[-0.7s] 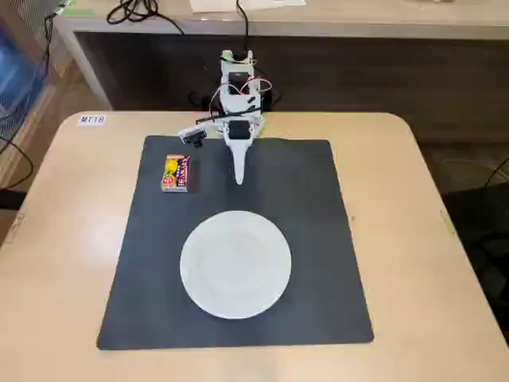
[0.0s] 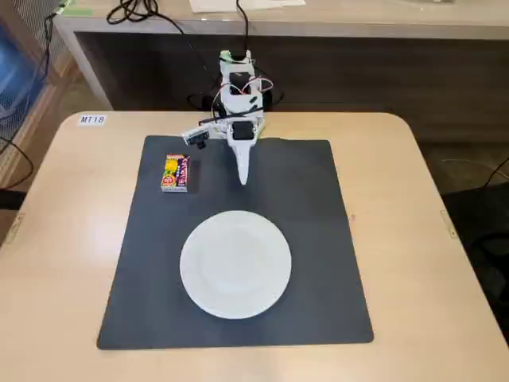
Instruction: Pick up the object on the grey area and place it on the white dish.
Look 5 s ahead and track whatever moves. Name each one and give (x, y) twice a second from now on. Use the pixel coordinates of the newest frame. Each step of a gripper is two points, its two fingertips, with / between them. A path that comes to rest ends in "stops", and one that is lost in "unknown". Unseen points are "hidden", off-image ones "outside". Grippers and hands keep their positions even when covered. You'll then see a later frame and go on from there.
small colorful candy box: (176, 173) (176, 173) (176, 173) (176, 173) (176, 173) (176, 178) (178, 186) (179, 195) (207, 223) (244, 248) (245, 253)
white robot gripper: (243, 185)/(243, 181) (227, 168)/(228, 167) (210, 152)/(213, 152) (189, 149)/(203, 150) (164, 155)/(198, 155) (156, 166)/(194, 164) (158, 182)/(190, 176) (161, 198)/(187, 188) (195, 234)/(208, 216) (238, 263)/(239, 242) (240, 270)/(239, 245)

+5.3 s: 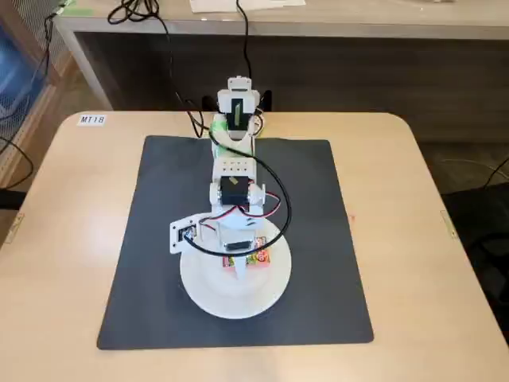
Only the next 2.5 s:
white robot gripper: (241, 279)/(239, 246) (238, 267)/(237, 240) (232, 56)/(233, 53) outside (238, 184)/(238, 181) (237, 184)/(237, 181)

